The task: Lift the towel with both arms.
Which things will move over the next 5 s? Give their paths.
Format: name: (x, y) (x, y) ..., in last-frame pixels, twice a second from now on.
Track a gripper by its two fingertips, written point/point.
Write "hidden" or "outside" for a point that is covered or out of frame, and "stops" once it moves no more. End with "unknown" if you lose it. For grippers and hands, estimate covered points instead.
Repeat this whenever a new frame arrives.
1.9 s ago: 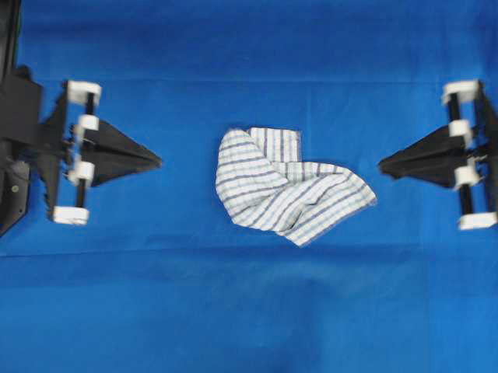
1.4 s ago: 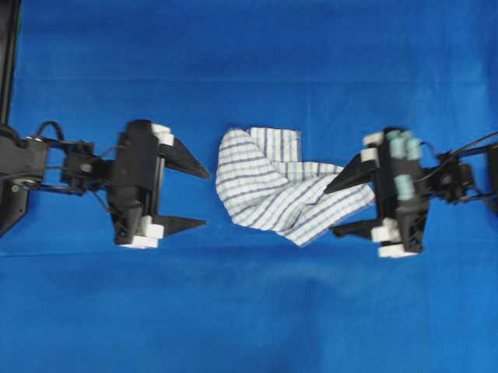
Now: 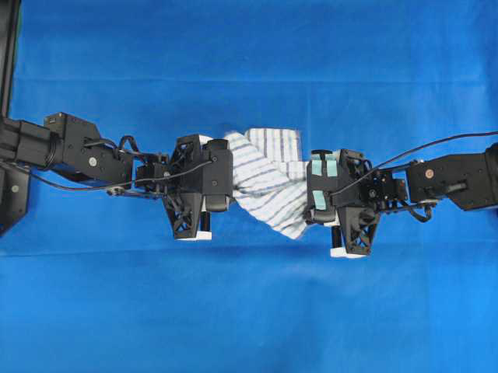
white towel with blue stripes: (279, 183) (268, 181) (263, 174) (266, 154) (264, 158) (255, 176) (251, 184) (251, 184) (251, 185) (251, 181) (252, 176)
robot's left gripper: (239, 197)/(239, 203) (235, 187)/(235, 194) (220, 157)/(219, 165) (216, 135)/(215, 144) (216, 127)/(215, 153) (213, 111)/(211, 179) (217, 160)/(215, 215) (223, 191)/(219, 240) (226, 196)/(222, 242) (223, 214)/(223, 218) (226, 195)/(226, 200)
robot's right gripper: (305, 222)/(305, 208) (301, 213)/(301, 198) (323, 170)/(323, 151) (340, 147)/(340, 126) (335, 149)/(335, 127) (332, 169)/(333, 102) (309, 198)/(311, 144) (290, 215)/(292, 168) (280, 220)/(281, 175) (279, 202)/(279, 187) (285, 186)/(285, 169)

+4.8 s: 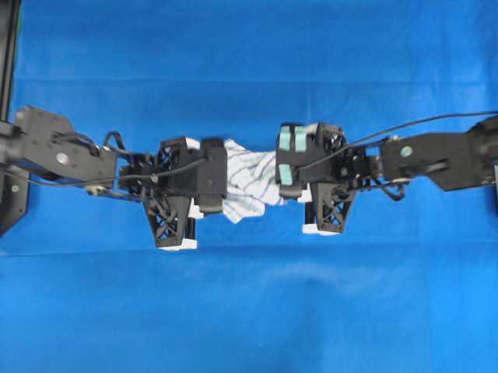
white towel with blue stripes: (251, 179) (254, 170) (253, 122) (253, 94) (258, 121) (267, 158) (267, 158) (267, 158) (267, 158) (267, 155) (259, 160)
robot's left gripper: (225, 206)/(225, 211) (221, 169)/(221, 175) (195, 111)/(195, 118) (183, 91)/(182, 100) (183, 63)/(182, 128) (194, 82)/(193, 154) (224, 125)/(226, 183) (235, 153)/(238, 202) (236, 167)/(238, 213) (233, 178)/(233, 183) (228, 166)/(229, 171)
robot's right gripper: (283, 197)/(283, 182) (296, 162)/(298, 143) (325, 97)/(328, 72) (333, 74)/(337, 48) (330, 95)/(340, 26) (326, 119)/(338, 44) (312, 169)/(319, 111) (306, 198)/(308, 149) (299, 208)/(300, 162) (299, 189)/(299, 172) (295, 178)/(296, 160)

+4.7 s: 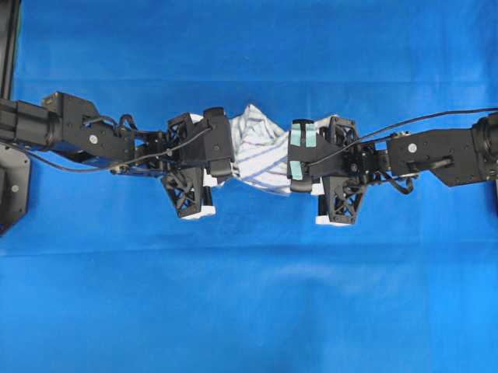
white towel with blue stripes: (267, 154) (255, 164) (252, 129) (249, 103) (249, 101) (265, 126) (289, 165) (289, 165) (289, 165) (288, 162) (286, 157)
robot's left gripper: (229, 177)/(229, 181) (226, 156)/(226, 161) (215, 118)/(215, 125) (205, 82)/(205, 90) (204, 81)/(204, 90) (202, 37)/(201, 124) (207, 68)/(207, 145) (229, 133)/(227, 194) (253, 180)/(248, 233) (254, 189)/(250, 238) (249, 206)/(249, 211)
robot's right gripper: (298, 189)/(299, 172) (297, 160)/(299, 141) (305, 110)/(309, 86) (316, 79)/(321, 50) (318, 82)/(322, 52) (312, 109)/(324, 22) (309, 126)/(320, 50) (302, 195)/(309, 135) (290, 236)/(293, 187) (293, 248)/(294, 201) (291, 221)/(292, 206)

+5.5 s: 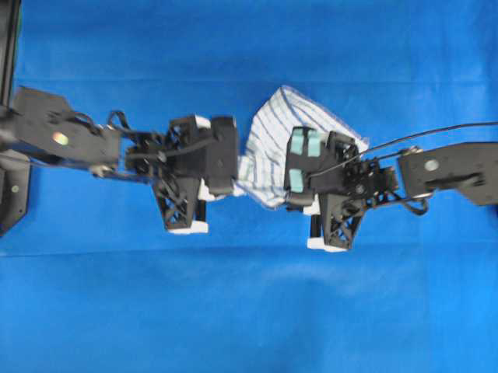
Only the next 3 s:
white towel with blue stripes: (285, 151) (265, 147) (246, 143) (238, 154) (250, 190) (256, 201) (257, 201)
robot's left gripper: (238, 186)/(237, 191) (220, 139)/(220, 145) (200, 103)/(200, 111) (198, 96)/(198, 104) (184, 44)/(176, 139) (192, 72)/(185, 155) (217, 120)/(213, 185)
robot's right gripper: (286, 210)/(288, 193) (294, 155)/(297, 134) (304, 114)/(308, 87) (306, 111)/(311, 84) (300, 132)/(317, 46) (302, 140)/(318, 60) (299, 178)/(309, 113)

